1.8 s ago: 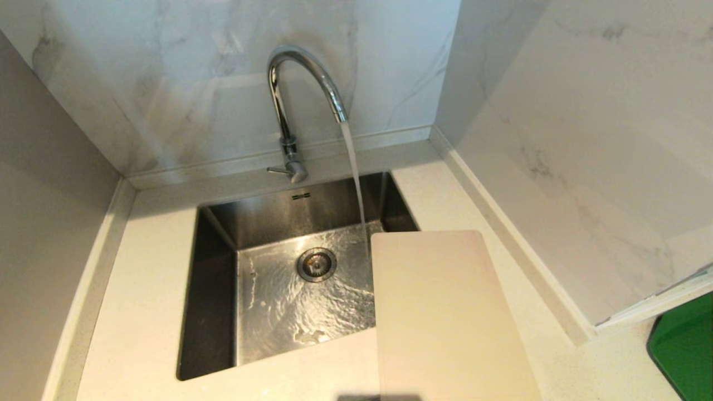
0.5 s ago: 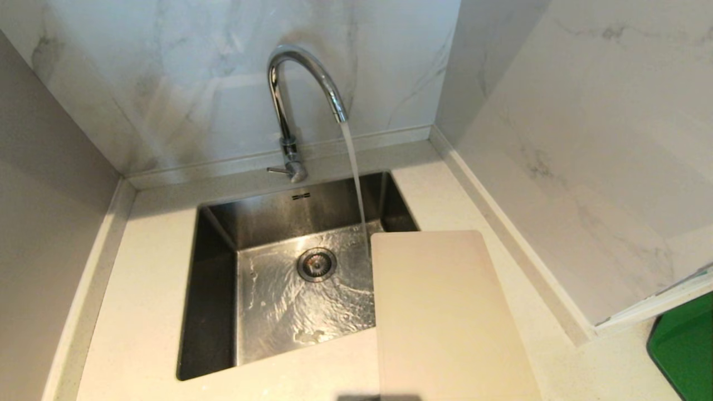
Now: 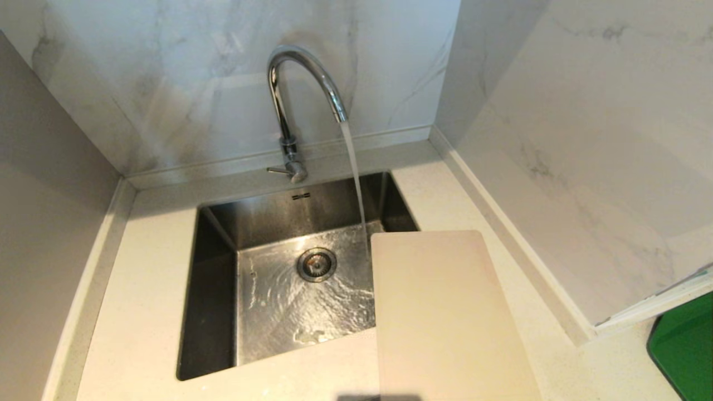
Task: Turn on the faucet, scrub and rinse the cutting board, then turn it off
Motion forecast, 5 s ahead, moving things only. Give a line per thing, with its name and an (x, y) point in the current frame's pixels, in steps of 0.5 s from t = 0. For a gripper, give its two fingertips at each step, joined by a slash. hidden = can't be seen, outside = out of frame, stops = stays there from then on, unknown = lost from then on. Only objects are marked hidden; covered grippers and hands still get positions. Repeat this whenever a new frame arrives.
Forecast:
robot's right gripper: outside outside outside outside outside (631, 266)/(631, 265) (611, 330)/(611, 329) (599, 393)/(596, 379) outside/(557, 363) outside/(518, 360) outside/(493, 379)

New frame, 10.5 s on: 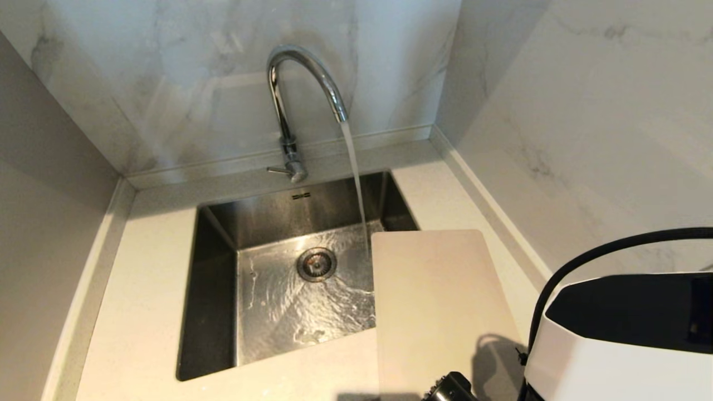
beige cutting board: (447, 331) (449, 337) (463, 341) (474, 342) (481, 338) (488, 332) (492, 326) (487, 316) (473, 307) (458, 302) (441, 301)
robot's right gripper: outside outside outside outside outside outside (550, 389)/(543, 379) (545, 348)/(540, 341) (542, 327)/(538, 321) (521, 313)/(517, 307) (510, 302)/(505, 297)

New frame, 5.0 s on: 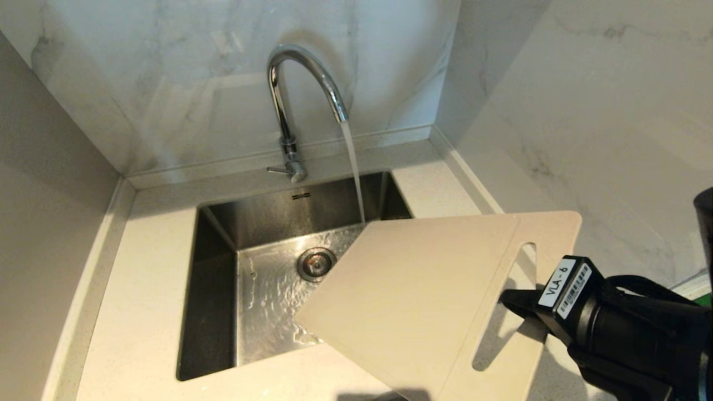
beige cutting board: (441, 301) (459, 292) (466, 278) (486, 288) (498, 287) (493, 277) (453, 253) (414, 236) (388, 225) (378, 218) (374, 218)
robot's right gripper: (510, 302)/(505, 297) (513, 271)/(510, 268) (514, 268)/(511, 265) (543, 277)/(539, 274) (567, 298)/(563, 295) (553, 258)/(550, 254) (518, 224)/(516, 220) (478, 209)/(476, 206) (445, 197)/(443, 194) (430, 188)/(428, 185) (420, 184)/(418, 182)

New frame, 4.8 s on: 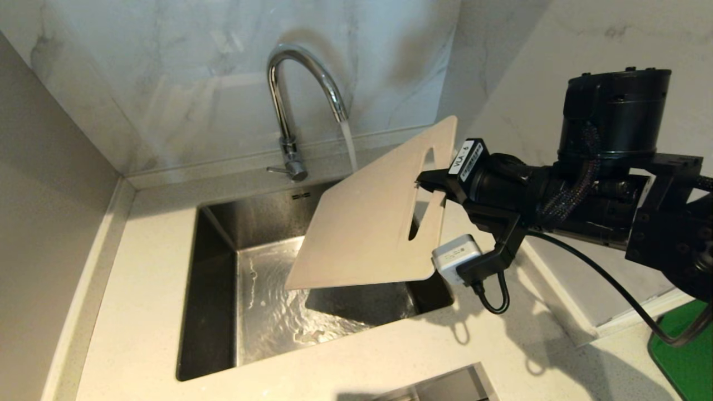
beige cutting board: (377, 217) (370, 217) (355, 204) (354, 215) (348, 224) (344, 234) (342, 231) (344, 225) (345, 219) (346, 216) (346, 213)
robot's right gripper: (424, 184)/(421, 181) (415, 183)/(413, 181) (402, 173)/(400, 170) (398, 182)/(396, 180) (392, 189)/(390, 187) (387, 194)/(385, 192) (385, 188)/(382, 186) (381, 181)/(379, 179) (383, 179)/(381, 177) (384, 176)/(383, 174) (381, 172)/(379, 170)

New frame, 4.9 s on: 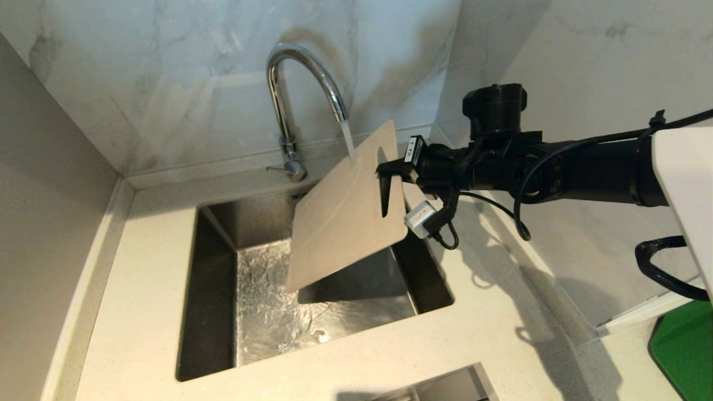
beige cutting board: (346, 213) (347, 216) (349, 227) (355, 228) (356, 228) (351, 222) (346, 218) (344, 219) stops
yellow and green sponge: hidden hidden hidden hidden hidden hidden hidden hidden hidden (0, 143) (61, 143)
robot's left gripper: outside outside outside outside outside outside outside outside outside outside (54, 138)/(55, 137)
robot's right gripper: (382, 173)/(380, 171) (380, 175)/(378, 173) (383, 186)/(381, 183) (392, 183)/(390, 181) (399, 182)/(397, 180) (395, 176)/(393, 173) (391, 169)/(389, 166) stops

